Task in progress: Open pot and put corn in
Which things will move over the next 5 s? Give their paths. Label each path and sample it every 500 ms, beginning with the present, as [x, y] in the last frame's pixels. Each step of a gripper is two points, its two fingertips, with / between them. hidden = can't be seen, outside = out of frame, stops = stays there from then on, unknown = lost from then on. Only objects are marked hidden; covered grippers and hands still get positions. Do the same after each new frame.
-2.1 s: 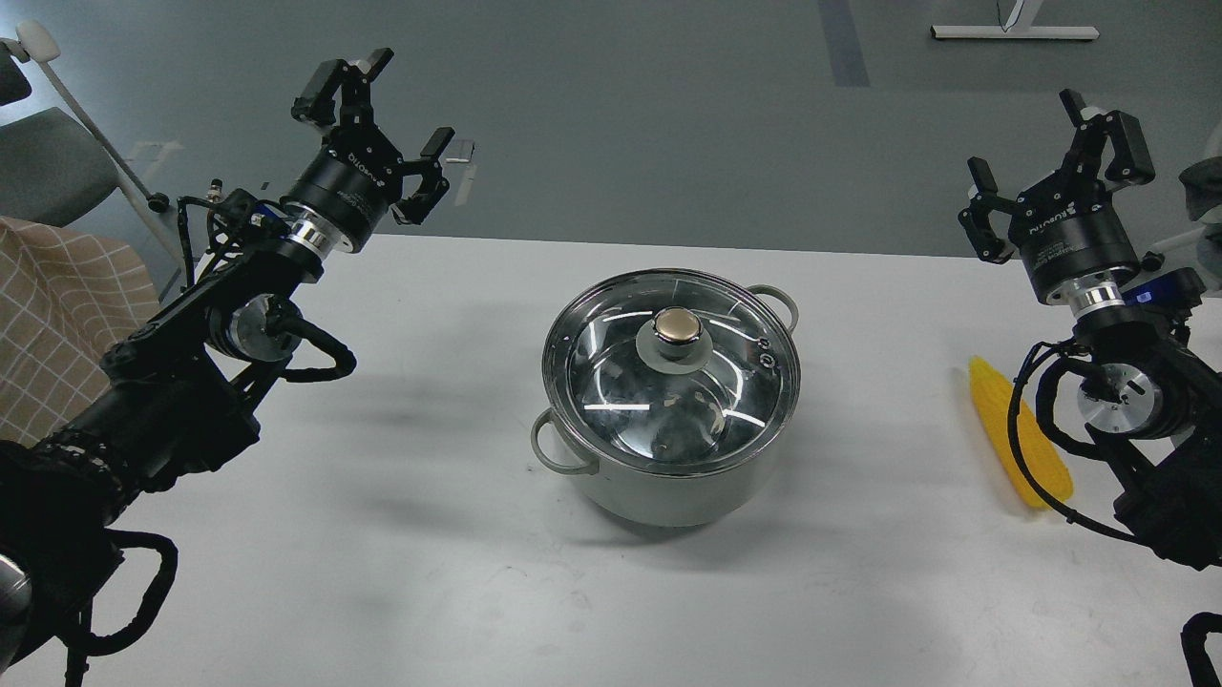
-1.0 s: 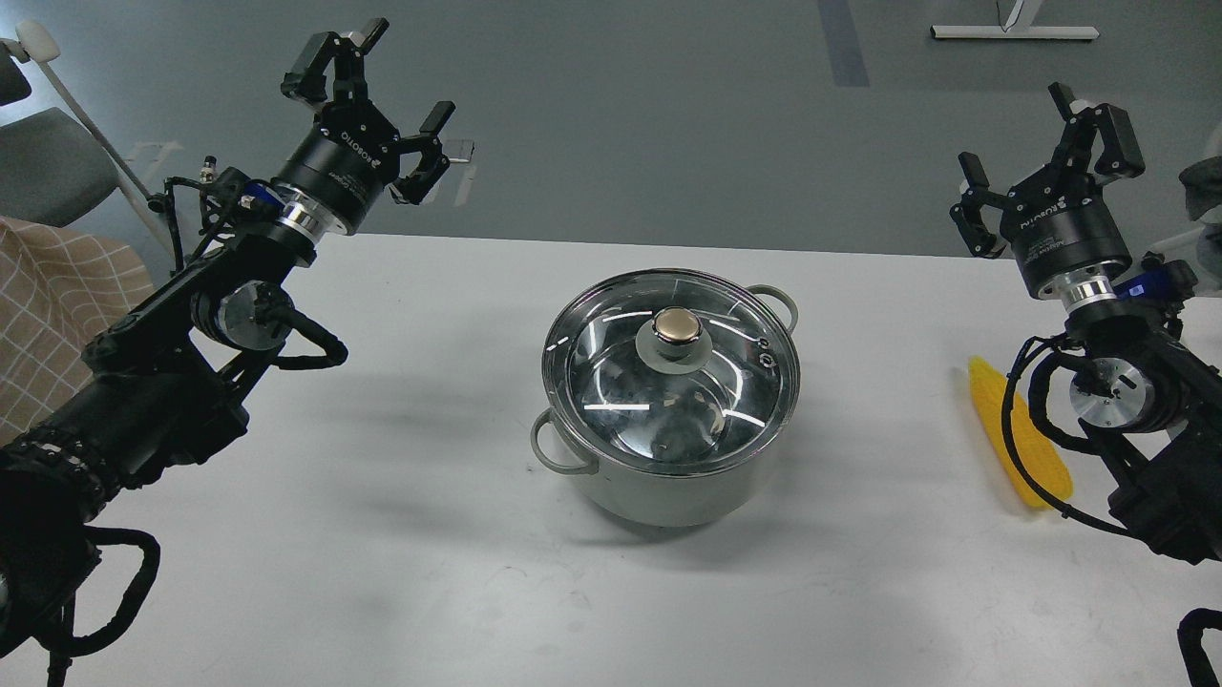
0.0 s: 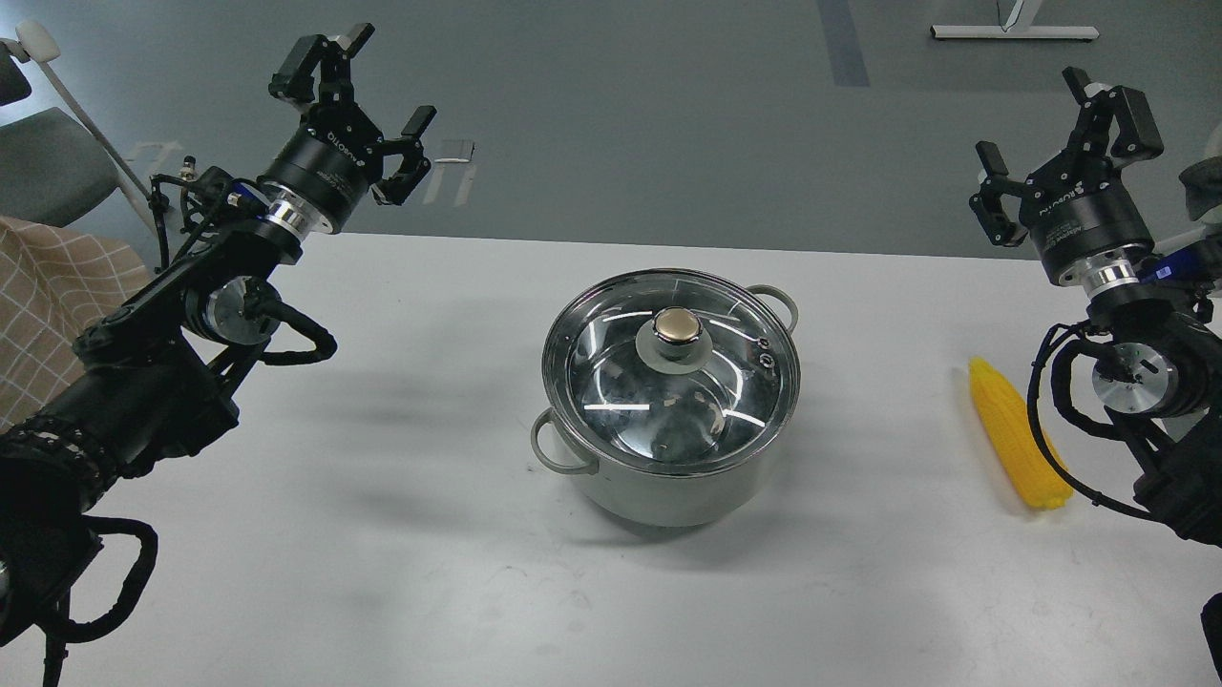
glass pot lid: [670, 368] [670, 368] [670, 368] [670, 368] [670, 368] [670, 368] [670, 368] [670, 368] [670, 368] [672, 365] [649, 320]
robot's left gripper: [361, 33]/[423, 107] [336, 38]/[399, 110] [373, 50]/[432, 121] [383, 0]/[439, 81] outside [658, 209]/[613, 139] [719, 333]/[685, 256] [705, 360]/[672, 293] [705, 352]/[679, 305] [702, 343]/[686, 313] [709, 307]/[693, 276]
robot's right gripper: [1060, 77]/[980, 146] [1080, 71]/[1003, 141] [1063, 85]/[989, 152] [1055, 86]/[982, 153] [1046, 89]/[975, 156] [1041, 97]/[971, 164] [1037, 104]/[968, 171] [1036, 111]/[968, 177] stops

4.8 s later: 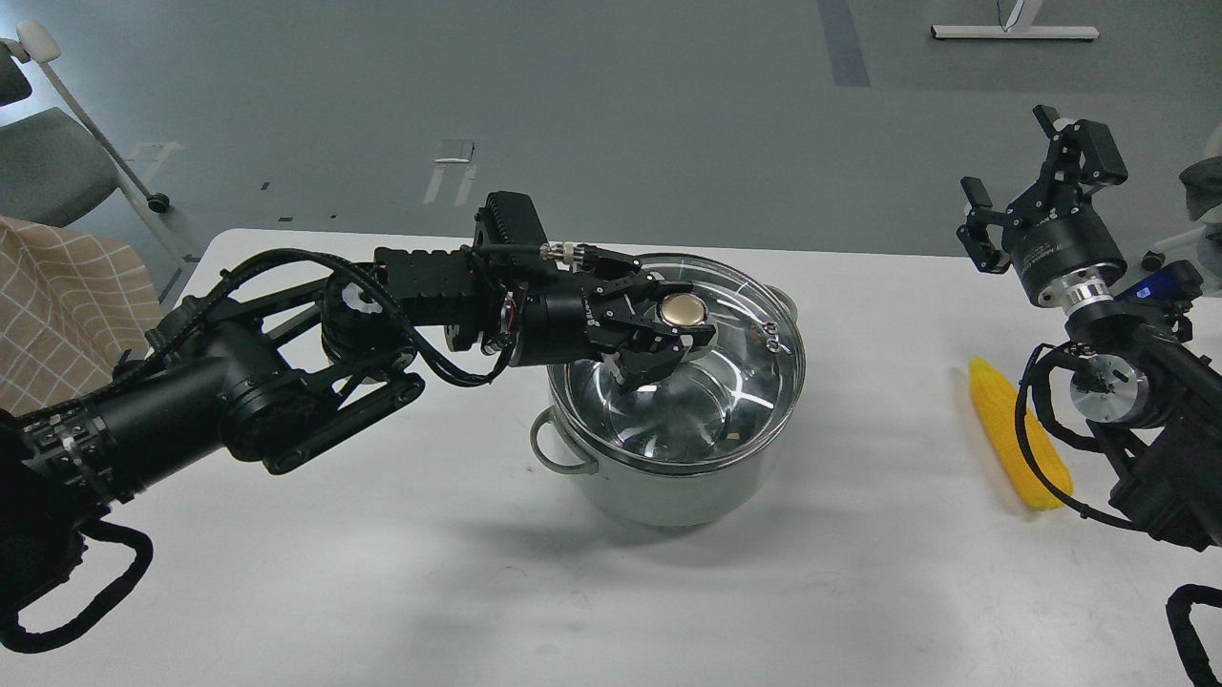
glass pot lid: [678, 357] [581, 235] [395, 262] [336, 360] [318, 393] [313, 413] [313, 423] stops
robot's left gripper: [707, 332]/[692, 303] [601, 201]/[582, 171] [418, 241]/[396, 212] [348, 341]/[323, 317] [337, 361]/[310, 341] [326, 385]/[297, 365] [331, 401]/[291, 374] [332, 410]/[283, 377] [333, 409]/[276, 370] [329, 401]/[295, 377] [325, 410]/[297, 391]
robot's right gripper: [1035, 115]/[966, 180] [1035, 121]/[967, 186] [1022, 139]/[957, 203] [1022, 145]/[957, 209] stops

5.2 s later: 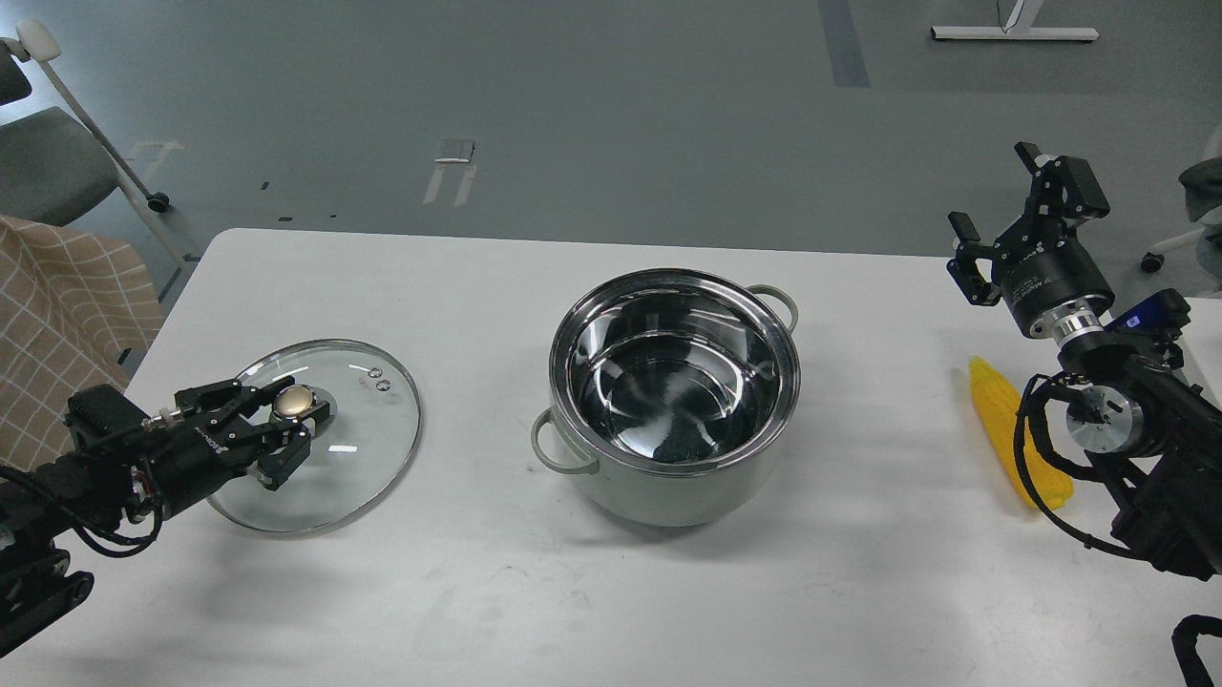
yellow corn cob: [1020, 433] [1020, 433] [1020, 433] [1020, 433] [1020, 433] [1020, 433] [1020, 433] [1020, 433] [1024, 411] [1024, 225] [829, 170]
robot's left gripper: [330, 417]/[284, 386] [333, 398]/[275, 361] [338, 159]/[279, 151] outside/[322, 16] outside/[375, 30] outside/[397, 32] stops
robot's right gripper: [1016, 151]/[953, 215] [1016, 153]/[953, 217] [1032, 136]/[969, 201] [1028, 100]/[991, 175] [990, 239]/[1046, 250] [1040, 365]/[1108, 353] [1016, 422]/[1082, 412] [995, 444]/[1037, 437] [1000, 427]/[1015, 424] [1005, 222]/[1023, 216] [780, 214]/[793, 201]

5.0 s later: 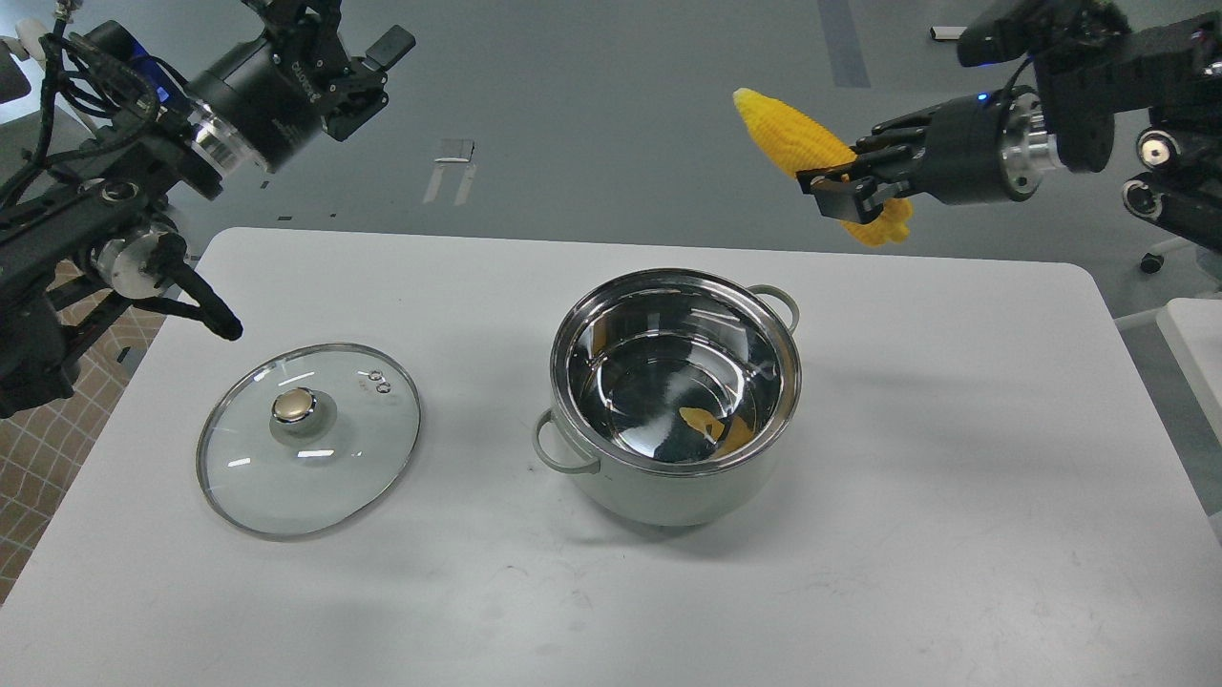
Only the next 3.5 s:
yellow corn cob: [823, 168] [731, 291] [689, 336] [689, 356] [683, 376] [678, 394] stops
robot's left gripper: outside/[403, 33] outside/[407, 33] outside/[405, 32] outside/[404, 32] outside/[404, 32] outside/[403, 32] outside/[399, 26] outside/[412, 58]
robot's right gripper: [775, 220]/[787, 206] [720, 326]/[730, 310] [686, 364]/[697, 345] [684, 385]/[699, 361] [674, 398]/[700, 355] [672, 388]/[705, 336] [703, 105]/[765, 83] outside/[882, 8]

